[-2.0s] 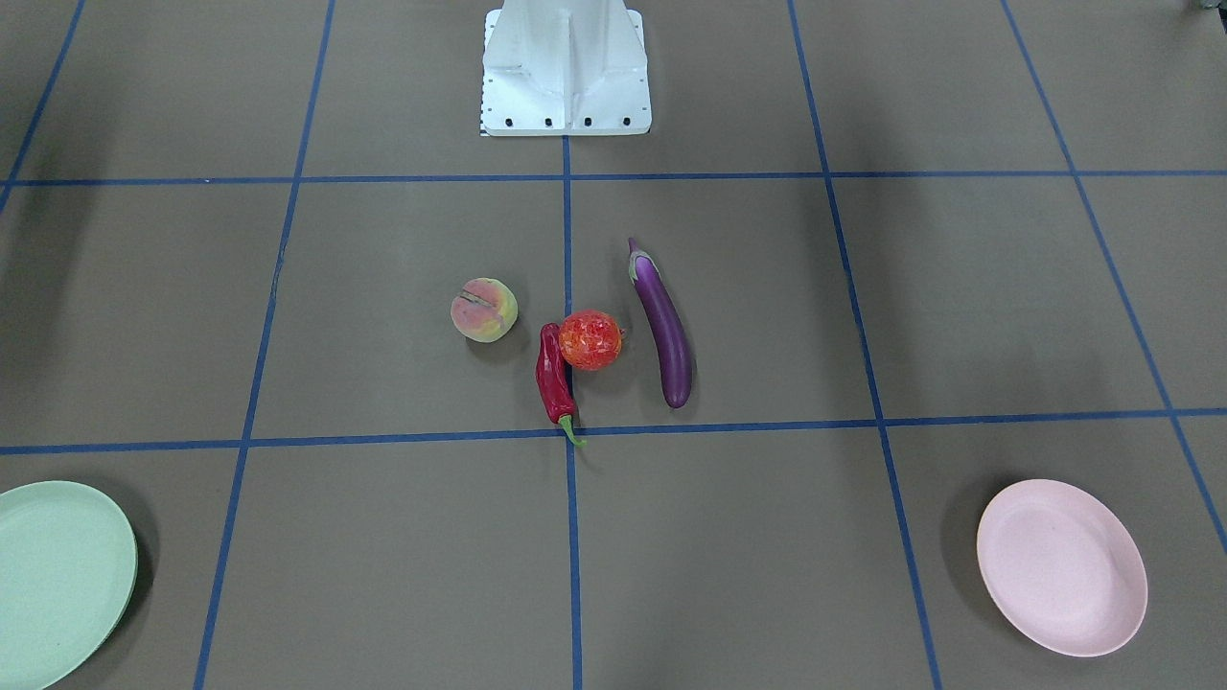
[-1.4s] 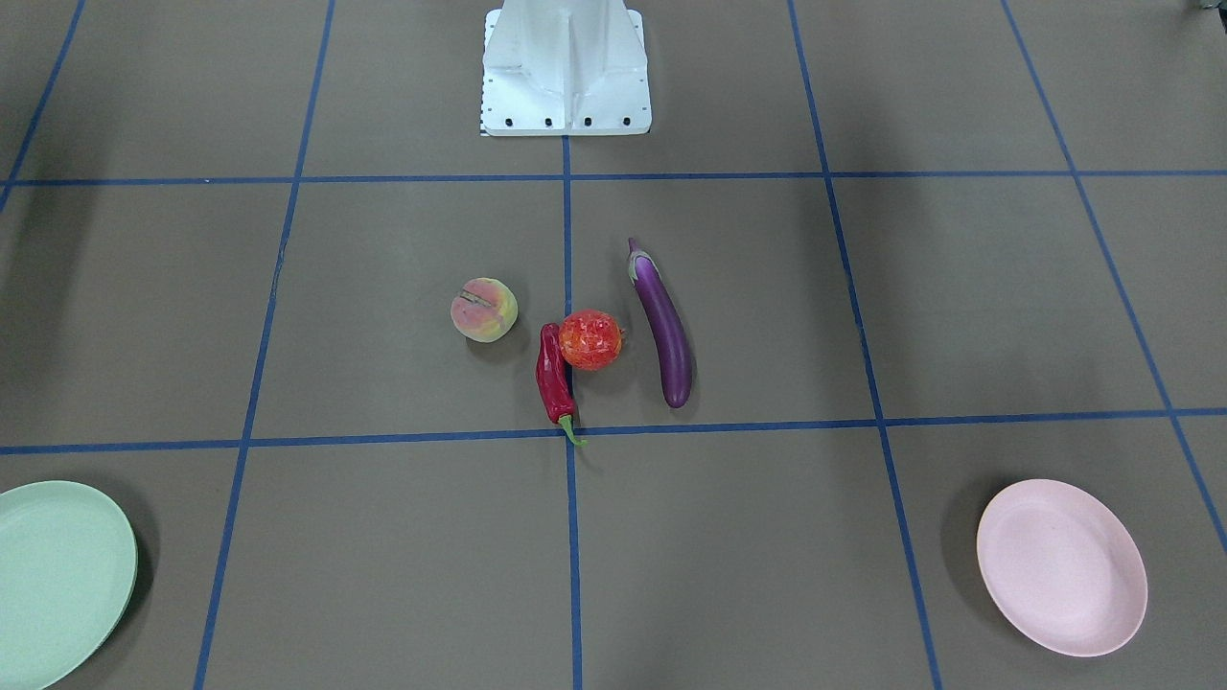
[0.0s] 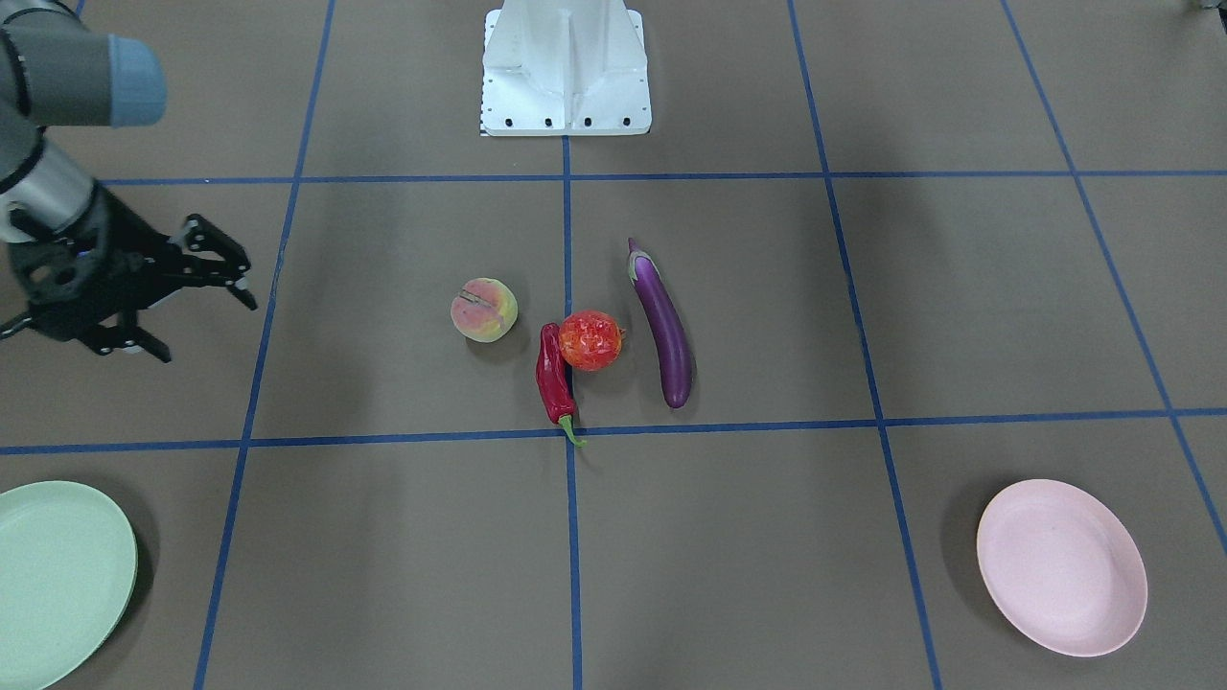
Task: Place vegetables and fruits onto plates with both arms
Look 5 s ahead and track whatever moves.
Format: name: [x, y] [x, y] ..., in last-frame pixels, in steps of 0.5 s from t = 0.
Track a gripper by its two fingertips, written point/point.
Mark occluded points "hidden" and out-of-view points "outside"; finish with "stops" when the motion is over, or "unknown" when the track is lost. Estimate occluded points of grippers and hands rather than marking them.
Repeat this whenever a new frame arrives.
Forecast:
yellow-pink peach: [483, 309] [483, 309] [483, 309] [481, 311] [479, 313] [478, 316] [341, 387] [181, 466] [47, 529] [50, 523] [29, 523]
robot's right gripper: [255, 306]/[176, 354] [456, 279]/[384, 307] [526, 279]/[458, 294] [519, 299]/[452, 310] [516, 301]/[451, 311] [511, 304]/[450, 316] [407, 355]/[334, 382] [186, 451]/[105, 495] [73, 505]/outside [95, 512]/[6, 553] [310, 471]/[229, 491]

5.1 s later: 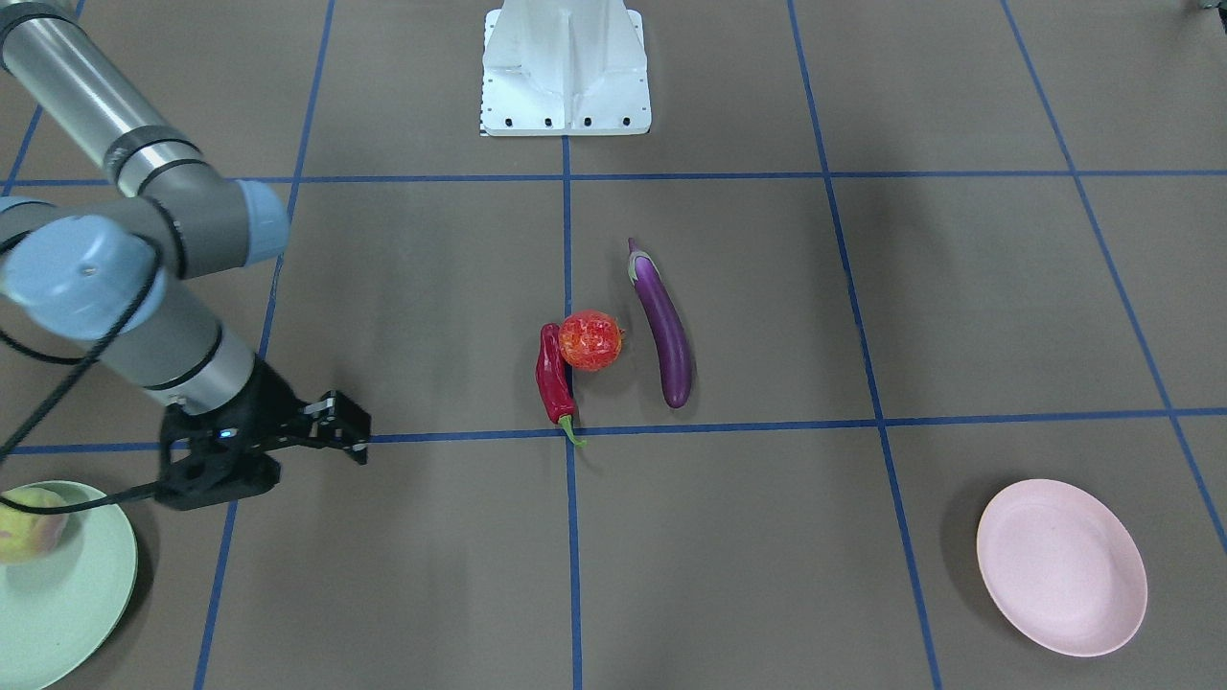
yellow-pink peach: [25, 523] [38, 524] [51, 525] stops
red pomegranate: [591, 339] [591, 339] [591, 339] [589, 334] [588, 332] [587, 330] [562, 348] [518, 379] [474, 411] [286, 497] [71, 593]
robot's right gripper: [359, 459]/[279, 476] [555, 387]/[480, 395] [607, 343]/[537, 347] [628, 330]/[558, 333] [631, 330]/[561, 333] [621, 329]/[554, 332] [616, 331]/[552, 333] [617, 336]/[561, 339] [536, 395]/[468, 406] [267, 526]/[189, 553] [80, 596]/outside

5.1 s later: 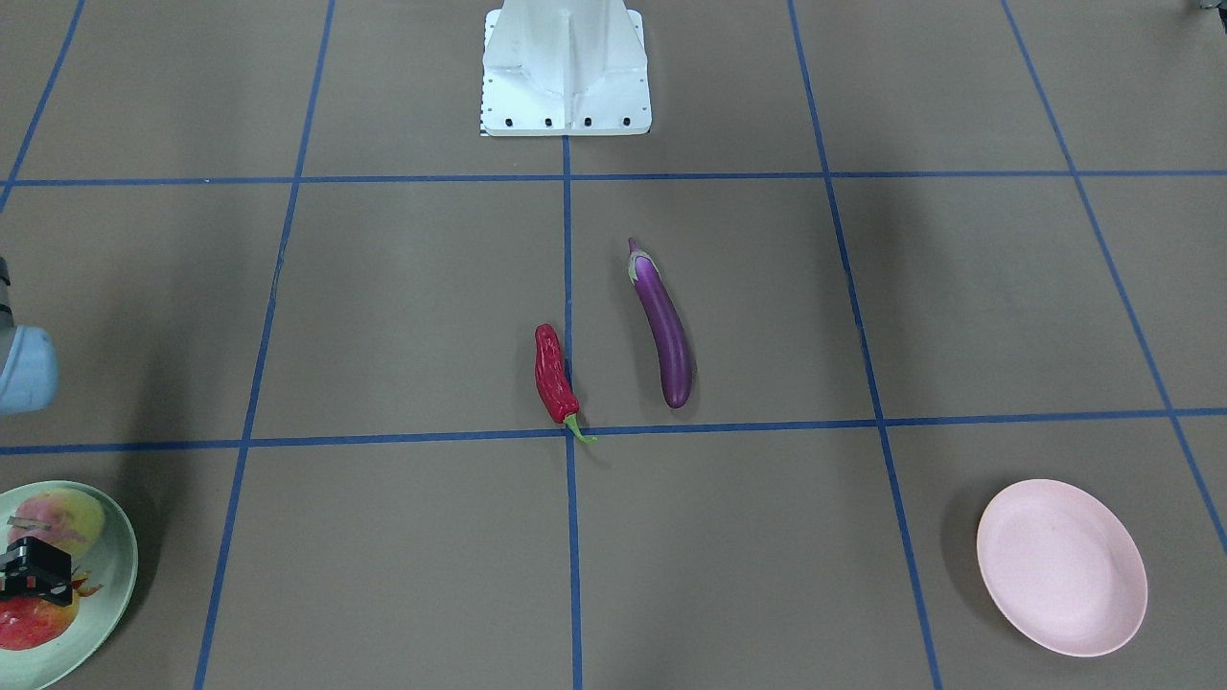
purple eggplant: [661, 324] [661, 324] [661, 324] [661, 324] [661, 324] [661, 324] [661, 324] [671, 331] [683, 340] [813, 400] [965, 470]
robot's left gripper: outside outside outside/[1200, 270] [1035, 314]/[965, 299] [790, 318]/[723, 321] [693, 327]/[629, 340] [706, 333]/[643, 346] [688, 337]/[655, 343] [699, 349]/[670, 353] [838, 427]/[804, 426] [1073, 522]/[1038, 512]
robot's right gripper: [67, 599]/outside [68, 591]/outside [66, 541]/outside [84, 515]/outside [96, 506]/[6, 534] [101, 505]/[11, 533] [105, 504]/[15, 532] [105, 503]/[15, 531] [104, 502]/[15, 528] [107, 499]/[20, 524] [115, 488]/[30, 513]

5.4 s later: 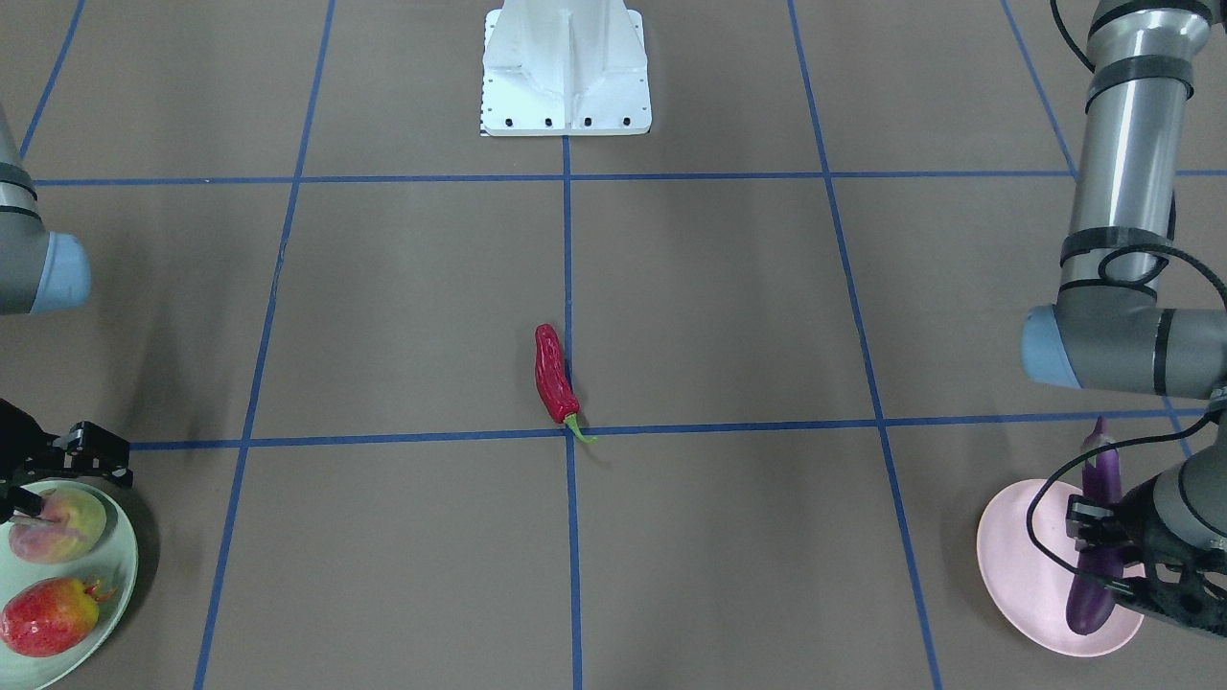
red chili pepper: [556, 380] [556, 380] [556, 380] [556, 380] [556, 380] [556, 380] [561, 389] [670, 433] [861, 498] [1053, 564] [1061, 573]
robot's left gripper: [1122, 558]/[1084, 545] [1111, 560]/[1020, 539] [875, 469]/[796, 470] [656, 389]/[585, 404] [582, 362]/[516, 380] [580, 359]/[519, 375] [565, 373]/[541, 378] [601, 411]/[574, 415] [820, 496]/[791, 493] [1073, 545]/[1042, 535] [1156, 571]/[1077, 549]
robot's right gripper: [126, 483]/[42, 508] [131, 482]/[48, 508] [134, 482]/[51, 507] [137, 482]/[54, 507] [140, 482]/[57, 508] [140, 483]/[57, 509] [141, 483]/[58, 509] [145, 484]/[63, 510] [155, 481]/[73, 508] stops

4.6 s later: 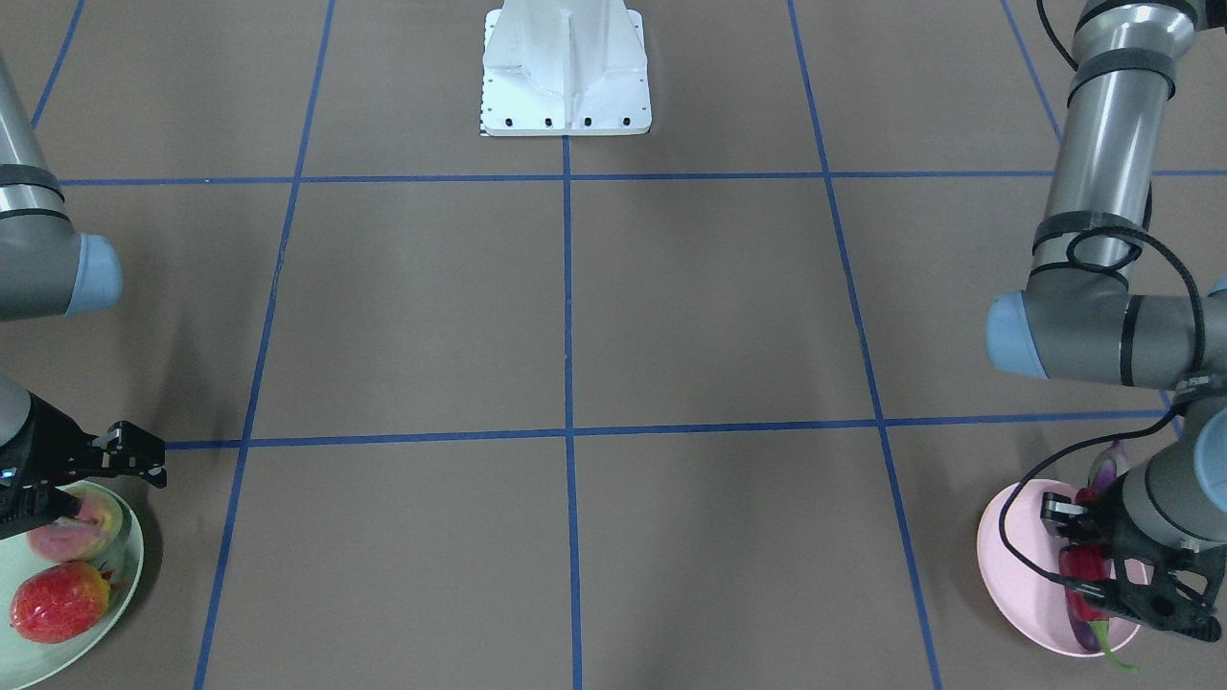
yellow-pink peach: [73, 525] [59, 523] [45, 521] [52, 523] stops
red chili pepper: [1085, 575] [1056, 573] [1027, 571] stops
robot's left gripper: [1097, 551]/[1065, 541] [1160, 571]/[1070, 546] [1203, 508]/[1113, 486] outside outside outside outside outside stops
robot's right gripper: [161, 482]/[80, 509] [161, 483]/[78, 511] [62, 468]/outside outside outside outside outside outside stops

